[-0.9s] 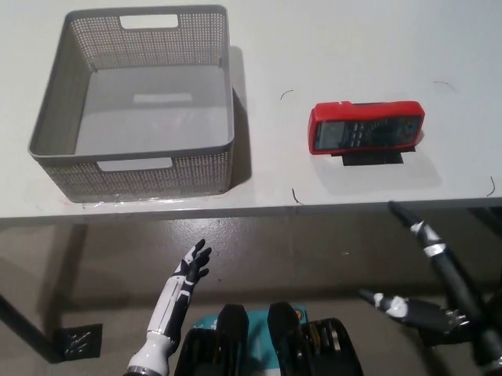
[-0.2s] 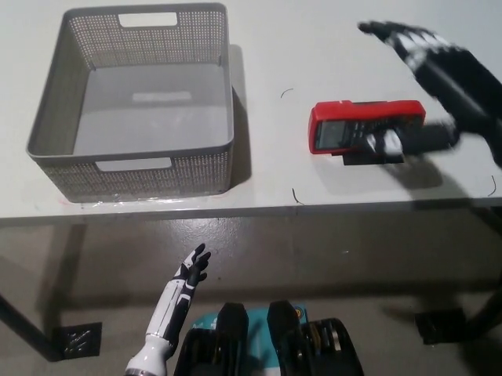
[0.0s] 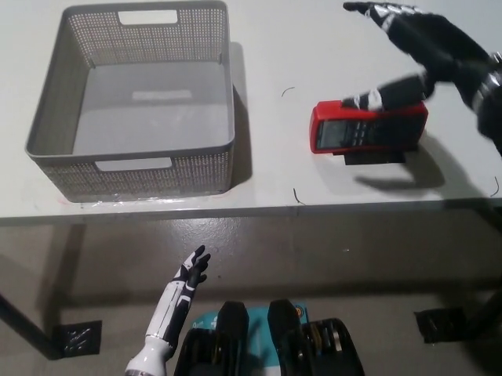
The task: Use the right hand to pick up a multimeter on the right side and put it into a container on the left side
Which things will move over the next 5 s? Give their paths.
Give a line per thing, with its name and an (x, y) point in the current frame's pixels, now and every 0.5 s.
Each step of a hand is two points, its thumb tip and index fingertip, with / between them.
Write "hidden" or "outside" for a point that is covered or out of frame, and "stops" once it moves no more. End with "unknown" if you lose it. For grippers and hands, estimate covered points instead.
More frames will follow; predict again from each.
red multimeter: (368, 126) (368, 126) (368, 126) (368, 126) (368, 126) (368, 126) (368, 126) (373, 113) (405, 105) (410, 95) (342, 52)
left robot hand: (206, 277)/(204, 246) (207, 278)/(206, 248) (209, 271)/(207, 241) (209, 267)/(207, 237) (211, 264)/(209, 234) (210, 263)/(209, 234) (216, 258)/(217, 230) (216, 252)/(217, 224) (216, 255)/(217, 226) (215, 258)/(217, 230) (213, 267)/(216, 239)
right robot hand: (343, 103)/(344, 5) (355, 76)/(366, 9) (347, 51)/(359, 0) (351, 67)/(359, 10) (364, 136)/(369, 79) (361, 155)/(369, 107) (363, 142)/(366, 109) (369, 126)/(378, 100) (396, 115)/(408, 104) (411, 91)/(416, 88) (354, 49)/(335, 50)

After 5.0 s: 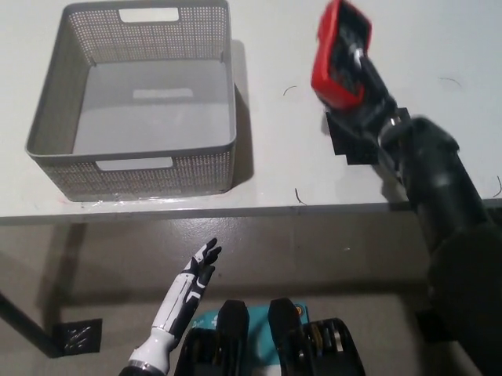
red multimeter: (342, 52) (283, 1) (215, 13) (167, 48) (156, 81) (149, 101) stops
left robot hand: (213, 267)/(216, 239) (220, 279)/(223, 252) (223, 284)/(226, 256) (228, 284)/(230, 255) (239, 284)/(241, 254) (247, 282)/(249, 251) (247, 282)/(249, 251) (245, 284)/(247, 254) (244, 286)/(246, 257) (242, 294)/(244, 265) (240, 302)/(242, 273)
right robot hand: (354, 49)/(335, 50) (292, 0)/(274, 0) (213, 7)/(211, 11) (167, 32)/(174, 42) (174, 19)/(184, 37) (188, 6)/(199, 17) (262, 9)/(261, 18) (353, 105)/(344, 116) (375, 244)/(374, 228) (356, 339)/(368, 294) (345, 363)/(362, 309)

